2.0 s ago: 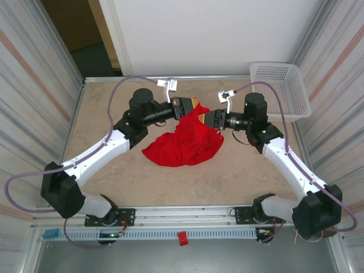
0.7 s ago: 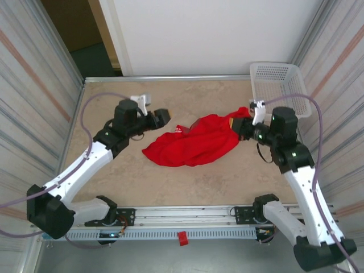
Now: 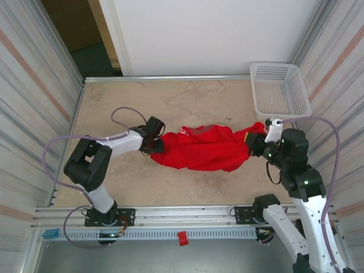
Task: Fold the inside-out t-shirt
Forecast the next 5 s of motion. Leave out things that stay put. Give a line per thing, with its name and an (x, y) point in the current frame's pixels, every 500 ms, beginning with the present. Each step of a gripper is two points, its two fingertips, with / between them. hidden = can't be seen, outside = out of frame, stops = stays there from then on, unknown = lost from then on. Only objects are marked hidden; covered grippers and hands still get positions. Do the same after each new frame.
red t-shirt: (205, 147) (227, 90) (234, 91) (220, 111) (205, 128) (204, 125) (204, 125) (198, 115) (194, 111) (195, 113) (196, 115)
robot's left gripper: (155, 148)/(161, 149) (131, 63)/(131, 63) (126, 78)/(126, 77) (134, 102)/(134, 101) (133, 98)/(146, 91) (135, 131)/(149, 124) (131, 132)/(145, 125) (132, 133)/(145, 126) (148, 144)/(161, 138) (157, 134)/(169, 130) (168, 111)/(168, 111)
robot's right gripper: (247, 133)/(247, 133) (288, 26)/(288, 26) (306, 37)/(306, 37) (251, 39)/(252, 39) (223, 59)/(234, 65) (202, 128)/(216, 128) (192, 169)/(206, 166) (202, 146)/(202, 146) (222, 117)/(222, 117) (229, 113)/(229, 113) (238, 97)/(238, 97)

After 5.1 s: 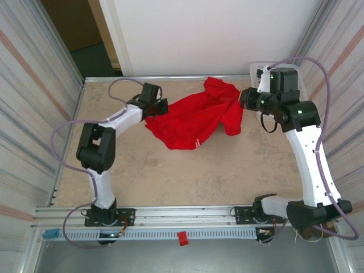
red t-shirt: (197, 116) (202, 120) (207, 124) (209, 126) (207, 121) (203, 108) (199, 93) (182, 96) (184, 82) (197, 67) (194, 96)
robot's left gripper: (166, 108)/(166, 108) (166, 115)/(174, 115) (174, 145)/(183, 143) (177, 149)/(188, 148) (178, 140)/(178, 140) (148, 62)/(148, 62) (129, 52)/(129, 52) (98, 38)/(98, 38) (114, 34)/(114, 34) (115, 60)/(115, 60) (112, 46)/(112, 46)
robot's right gripper: (242, 96)/(242, 96) (248, 94)/(248, 94) (247, 95)/(247, 95) (247, 95)/(247, 95) (251, 94)/(251, 94) (268, 75)/(268, 75) (268, 70)/(268, 70) (270, 54)/(270, 54) (259, 24)/(259, 24) (265, 58)/(265, 58) (273, 45)/(273, 45)

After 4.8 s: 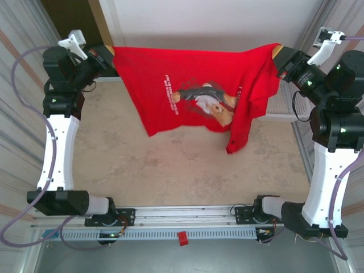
red t-shirt: (198, 89) (185, 111) (195, 63) (194, 110) (191, 131) (189, 133) stops
robot's left gripper: (111, 50)/(111, 50) (125, 54)/(125, 54) (116, 28)/(116, 28) (127, 133)/(127, 133) (118, 158)/(123, 154) (112, 119)/(123, 113) (128, 86)/(138, 83) (132, 96)/(142, 94) (140, 95)/(140, 95) (130, 95)/(139, 92) (126, 96)/(137, 93)
robot's right gripper: (279, 48)/(279, 48) (255, 48)/(255, 48) (264, 28)/(264, 28) (230, 145)/(230, 145) (221, 174)/(225, 175) (237, 127)/(248, 134) (227, 132)/(238, 140) (225, 140)/(236, 147) (226, 141)/(237, 149) stops

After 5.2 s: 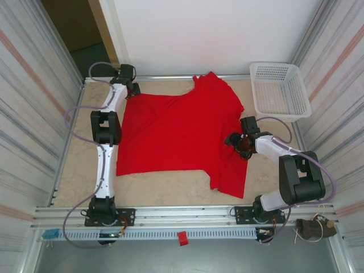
red t-shirt: (187, 133) (187, 133) (187, 133) (187, 133) (185, 132) (183, 130) (177, 129) stops
robot's left gripper: (128, 94)/(136, 92) (133, 92)/(134, 92) (127, 95)/(135, 93) (133, 96)/(133, 96) (123, 94)/(123, 94) (119, 93)/(119, 93) (106, 97)/(112, 92) (120, 114)/(128, 107) (129, 139)/(136, 131) (125, 135)/(133, 127) (121, 126)/(129, 118)
robot's right gripper: (227, 143)/(238, 151) (230, 144)/(240, 153) (230, 144)/(240, 153) (232, 145)/(242, 154) (234, 144)/(243, 154) (238, 145)/(247, 155) (243, 144)/(253, 153) (235, 141)/(244, 148) (245, 158)/(245, 158) (237, 160)/(247, 169) (227, 173)/(238, 179)

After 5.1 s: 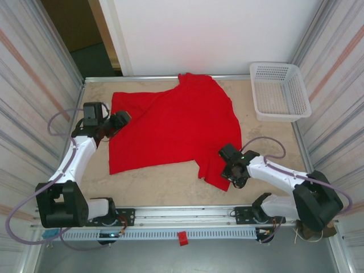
red t-shirt: (177, 129) (181, 132) (182, 133) (183, 133) (183, 133) (183, 133) (183, 134) (182, 134) (181, 132) (181, 128) (181, 125)
robot's left gripper: (121, 126)/(129, 118) (120, 134)/(129, 127) (115, 160)/(124, 150) (111, 174)/(121, 163) (111, 178)/(121, 166) (113, 182)/(120, 172) (114, 178)/(114, 178) (111, 173)/(111, 173) (109, 174)/(109, 174) (106, 154)/(107, 154) (106, 143)/(106, 143)
robot's right gripper: (226, 176)/(235, 181) (234, 184)/(234, 184) (232, 180)/(243, 187) (230, 187)/(242, 194) (230, 192)/(235, 195) (231, 193)/(231, 193) (233, 192)/(233, 192) (235, 183)/(235, 183) (235, 177)/(235, 177) (230, 149)/(230, 149) (223, 125)/(223, 125)

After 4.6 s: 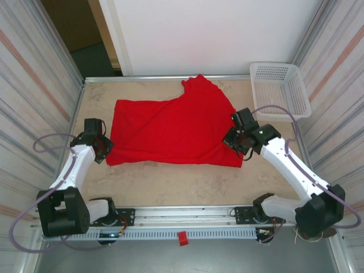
red t-shirt: (181, 127) (181, 125) (180, 123) (180, 122) (179, 122) (179, 122) (182, 131) (185, 141) (186, 145) stops
robot's left gripper: (106, 151)/(106, 151) (106, 142)/(106, 142) (109, 135)/(109, 134) (108, 128)/(116, 121) (111, 159)/(119, 149) (112, 159)/(120, 151) (114, 153)/(114, 153) (113, 170)/(114, 170) (105, 169)/(111, 162) (114, 158)/(121, 152) (115, 155)/(122, 148)
robot's right gripper: (228, 143)/(228, 143) (222, 123)/(222, 123) (224, 114)/(224, 114) (223, 109)/(232, 115) (236, 141)/(245, 148) (234, 145)/(239, 150) (243, 156)/(243, 156) (252, 169)/(252, 169) (239, 156)/(243, 160) (218, 157)/(224, 161) (218, 163)/(223, 165)

